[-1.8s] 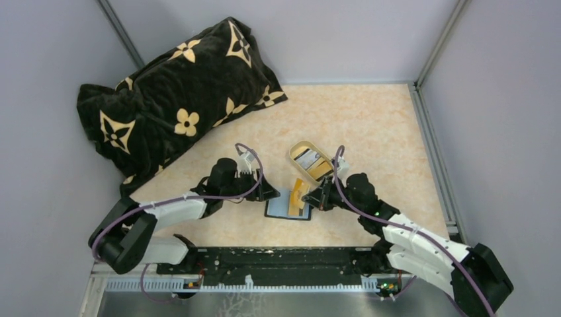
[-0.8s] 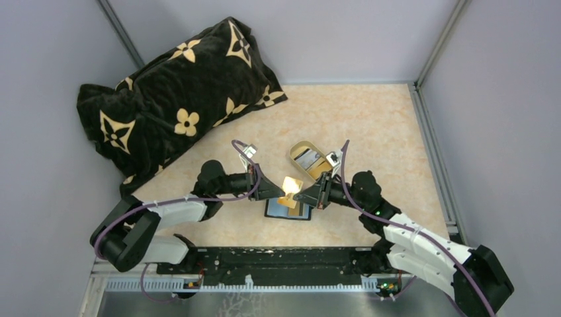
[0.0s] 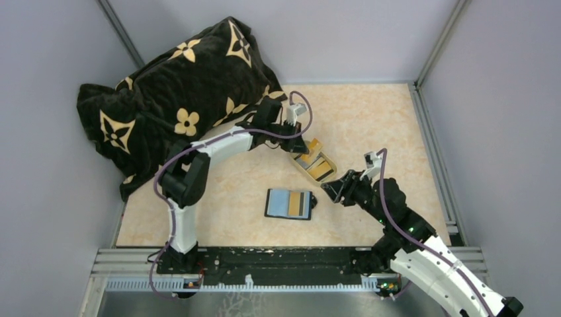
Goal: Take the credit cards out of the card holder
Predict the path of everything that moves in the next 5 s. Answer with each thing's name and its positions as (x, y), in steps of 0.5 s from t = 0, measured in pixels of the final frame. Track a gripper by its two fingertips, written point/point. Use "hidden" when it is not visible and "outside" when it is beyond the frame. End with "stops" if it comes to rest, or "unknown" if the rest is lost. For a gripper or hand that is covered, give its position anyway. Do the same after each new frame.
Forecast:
gold credit card: (310, 151) (311, 165) (315, 174) stops
robot's left gripper: (308, 152)/(308, 152) (309, 169)/(309, 169) (311, 171)/(311, 171) (306, 169)/(310, 172) (290, 189)/(291, 190) (283, 195)/(290, 199) (282, 201)/(290, 203) (290, 201)/(294, 202) (290, 202)/(291, 202) (286, 204)/(287, 205) (282, 204)/(283, 204)
robot's right gripper: (323, 184)/(331, 184) (325, 186)/(333, 186) (325, 187)/(333, 187) (323, 189)/(331, 189) (309, 203)/(309, 203) (306, 209)/(306, 209) (305, 209)/(305, 209) stops

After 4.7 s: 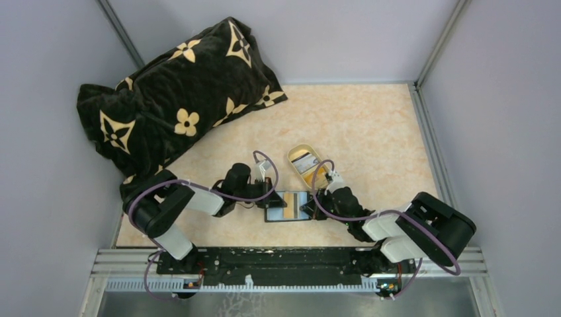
gold card with black stripe: (290, 206) (288, 204) (291, 205) (289, 205) (288, 205) (288, 206) (282, 207) (281, 210) stops
robot's left gripper: (286, 204)/(286, 204) (279, 204)/(280, 204) (279, 204)/(281, 205) (281, 204)/(283, 204) (282, 204)/(283, 205) (282, 204)/(282, 204) (275, 204)/(275, 204) (275, 208)/(275, 208) stops
robot's right gripper: (301, 208)/(301, 208) (300, 208)/(300, 208) (303, 209)/(303, 209) (304, 205)/(304, 205) (299, 208)/(299, 208) (298, 208)/(298, 208) (297, 208)/(297, 208) (297, 205)/(297, 205) (290, 202)/(290, 202) (285, 196)/(285, 196) (287, 205)/(287, 205)

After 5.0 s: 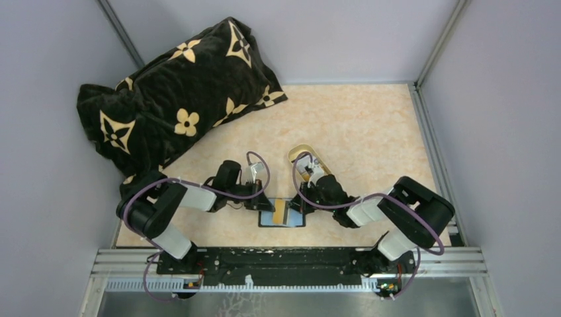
black card holder with blue sleeves: (282, 212) (274, 203) (274, 202) (274, 202) (274, 202) (275, 203) (278, 204) stops
gold card with black stripe: (280, 212) (271, 201) (256, 197) (256, 197) (256, 197) (257, 197) (261, 198) (259, 195) (264, 194) (267, 191) (274, 184)
robot's left gripper: (274, 209)/(274, 209) (266, 197)/(266, 197) (254, 186)/(254, 186) (245, 190)/(251, 189) (240, 197)/(253, 195) (248, 196)/(257, 195) (257, 199)/(257, 199) (253, 193)/(253, 193) (257, 191)/(257, 191) (261, 189)/(261, 189) (264, 186)/(264, 186)
robot's right gripper: (288, 205)/(288, 205) (293, 201)/(293, 201) (292, 202)/(292, 202) (281, 190)/(281, 190) (266, 203)/(266, 203) (264, 205)/(264, 205) (264, 206)/(264, 206) (267, 206)/(267, 206) (268, 195)/(272, 193) (274, 193)/(279, 191) (274, 193)/(275, 192)

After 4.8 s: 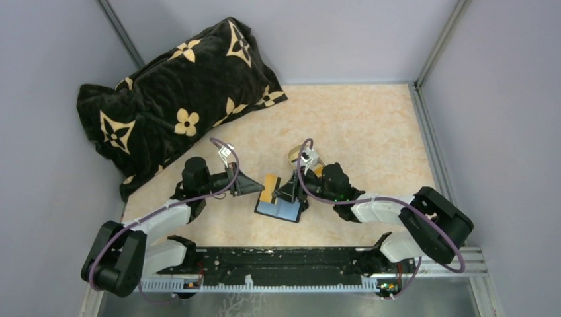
gold card with black stripe: (270, 189) (282, 175) (303, 163) (307, 162) stops
robot's left gripper: (263, 187)/(263, 187) (261, 183)/(261, 183) (256, 186)/(258, 185) (256, 187)/(257, 186) (256, 188)/(258, 187) (254, 188)/(258, 187) (258, 192)/(258, 192) (264, 203)/(264, 203) (272, 206)/(272, 206) stops
robot's right gripper: (273, 193)/(277, 191) (281, 184)/(281, 184) (308, 165)/(308, 165) (309, 167)/(309, 167) (303, 166)/(307, 168) (312, 165)/(315, 166) (295, 204)/(295, 204) (295, 210)/(295, 210) (290, 207)/(290, 207) (290, 207)/(290, 207) (282, 200)/(282, 200)

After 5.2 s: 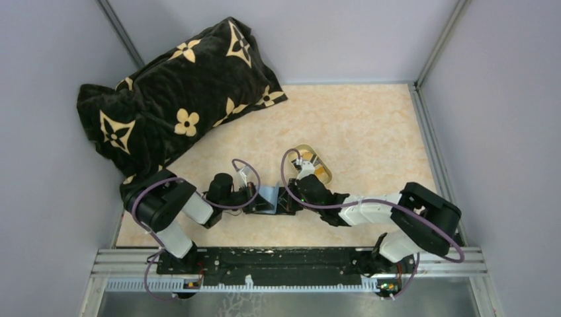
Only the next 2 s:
robot's left gripper: (274, 207)/(274, 207) (273, 208)/(273, 208) (263, 194)/(265, 194) (244, 194)/(261, 194) (241, 193)/(259, 193)
robot's right gripper: (278, 200)/(278, 200) (267, 199)/(267, 199) (274, 200)/(274, 200) (287, 195)/(297, 194) (306, 184)/(324, 185)

